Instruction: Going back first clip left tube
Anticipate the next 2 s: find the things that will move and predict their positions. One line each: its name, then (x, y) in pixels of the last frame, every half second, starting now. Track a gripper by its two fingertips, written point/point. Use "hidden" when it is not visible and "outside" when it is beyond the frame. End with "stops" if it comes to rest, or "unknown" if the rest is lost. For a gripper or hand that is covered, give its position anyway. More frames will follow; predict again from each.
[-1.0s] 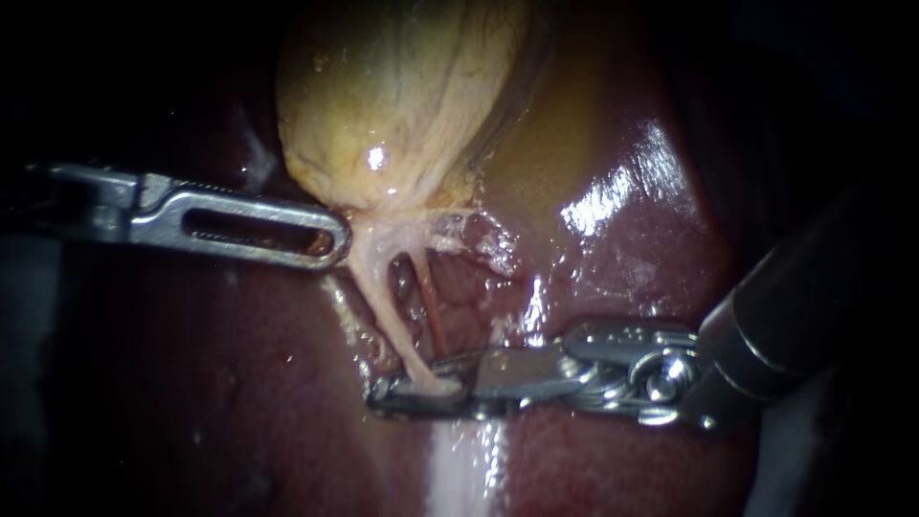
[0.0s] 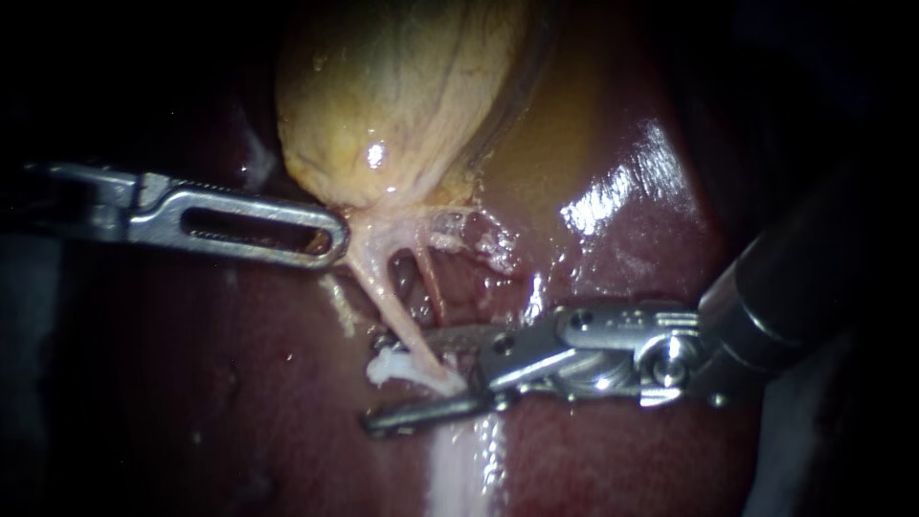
left gripper: (347, 236)/(343, 246) (347, 236)/(343, 246) (346, 233)/(342, 243) (347, 234)/(343, 244) (374, 244)/(368, 253)
right gripper: (372, 339)/(363, 424) (418, 327)/(393, 415) (458, 307)/(459, 398) (537, 251)/(534, 349) (548, 247)/(547, 347)

